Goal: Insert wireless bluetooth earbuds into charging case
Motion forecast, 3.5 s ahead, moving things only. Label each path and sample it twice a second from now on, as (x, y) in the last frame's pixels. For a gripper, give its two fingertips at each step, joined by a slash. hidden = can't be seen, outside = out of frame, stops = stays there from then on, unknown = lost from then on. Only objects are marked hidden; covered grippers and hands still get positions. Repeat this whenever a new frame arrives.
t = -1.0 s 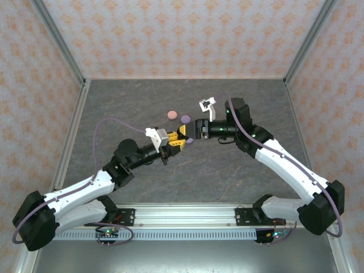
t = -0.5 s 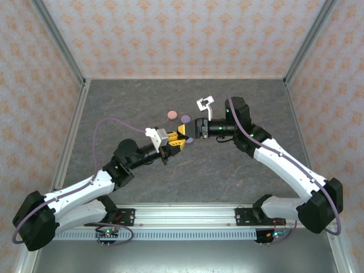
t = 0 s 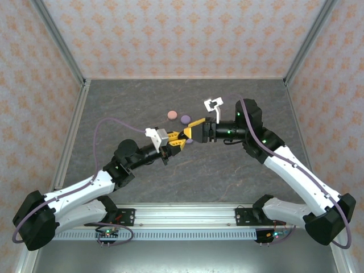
black round charging case: (182, 136) (175, 126) (174, 130) (173, 134) (172, 138) stops
robot's left gripper: (183, 136)/(185, 139) (174, 129)/(176, 130) (175, 133)/(177, 133) (171, 136)/(177, 136) (158, 130)/(170, 130) (127, 121)/(144, 120) (118, 121)/(136, 121) (113, 128)/(130, 128)
robot's right gripper: (186, 134)/(189, 127) (205, 125)/(216, 123) (210, 130)/(222, 130) (211, 131)/(223, 131) (230, 123)/(249, 125) (254, 134)/(276, 139) (247, 130)/(268, 132) (249, 122)/(269, 125)

